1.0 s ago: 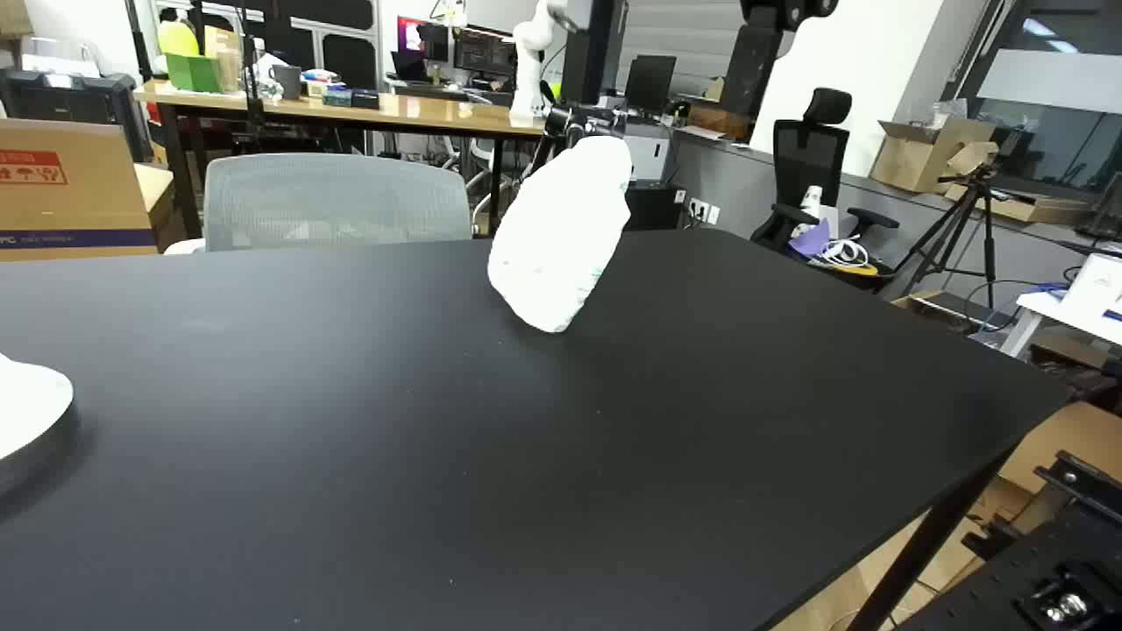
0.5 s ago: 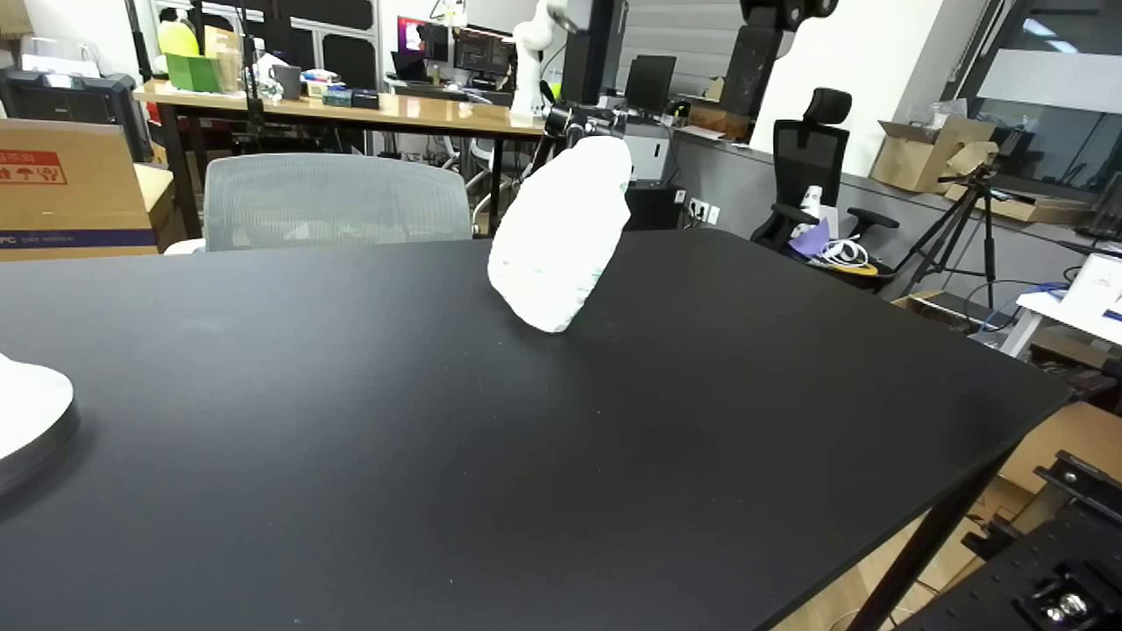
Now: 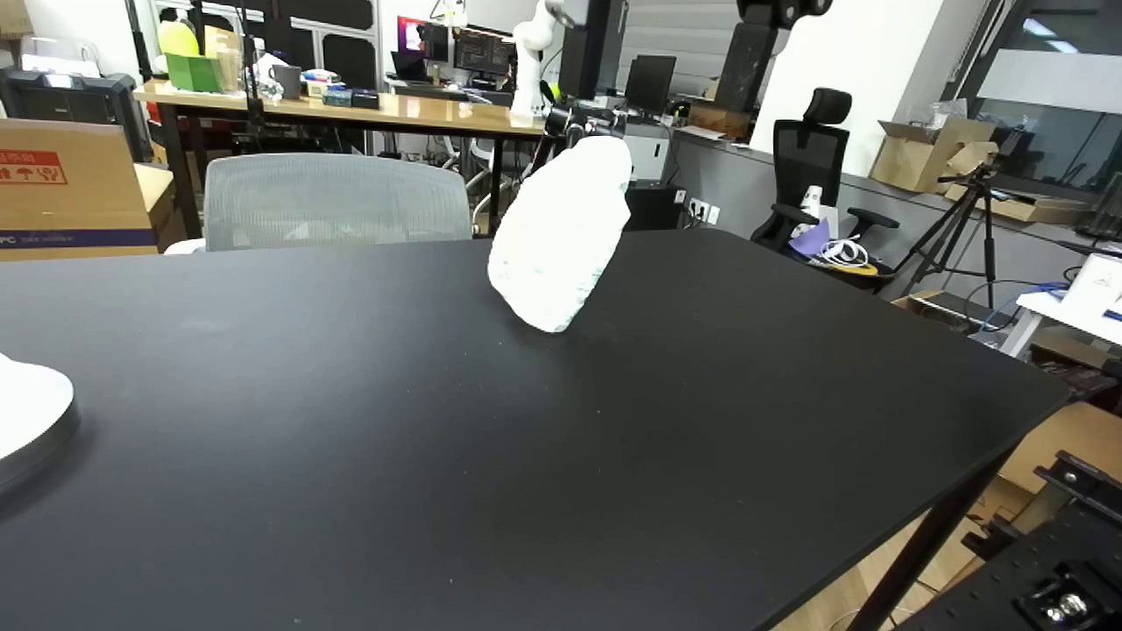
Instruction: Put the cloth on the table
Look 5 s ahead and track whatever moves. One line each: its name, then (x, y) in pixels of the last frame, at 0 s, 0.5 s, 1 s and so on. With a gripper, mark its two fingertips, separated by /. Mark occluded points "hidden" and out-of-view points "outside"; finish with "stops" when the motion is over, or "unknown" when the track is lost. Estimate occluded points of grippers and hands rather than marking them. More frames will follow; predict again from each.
gripper: (722, 101)/(580, 89) (742, 79)/(657, 78) (735, 67)/(689, 65) (733, 67)/(687, 65) (726, 74)/(692, 77) (702, 98)/(676, 102) (691, 116)/(669, 119) (665, 125)/(644, 129) (643, 137)/(622, 142) (632, 150)/(614, 155) (622, 163)/(615, 165)

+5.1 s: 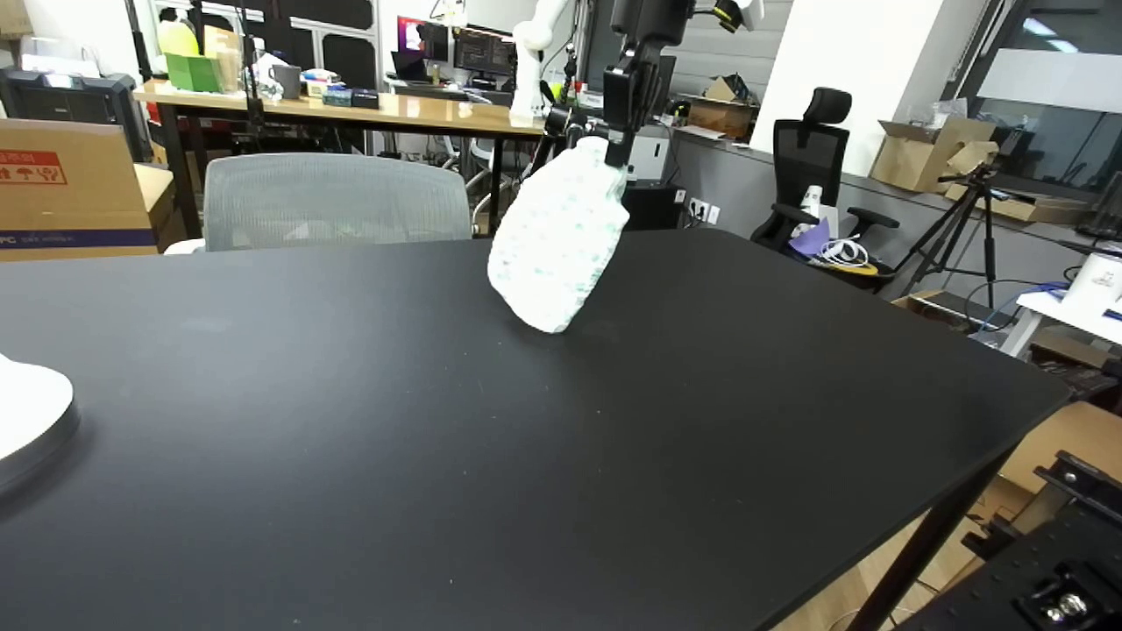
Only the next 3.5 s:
white cloth with green pattern: (559, 235) (564, 230) (615, 295) (645, 350) (629, 373) (618, 394) (615, 403) (615, 403)
gripper: (618, 164)/(614, 165) (607, 148)/(607, 148) (659, 140)/(659, 140) (681, 193)/(681, 192) (666, 232)/(665, 232) (667, 250)/(645, 245) (725, 205)/(665, 203) unknown

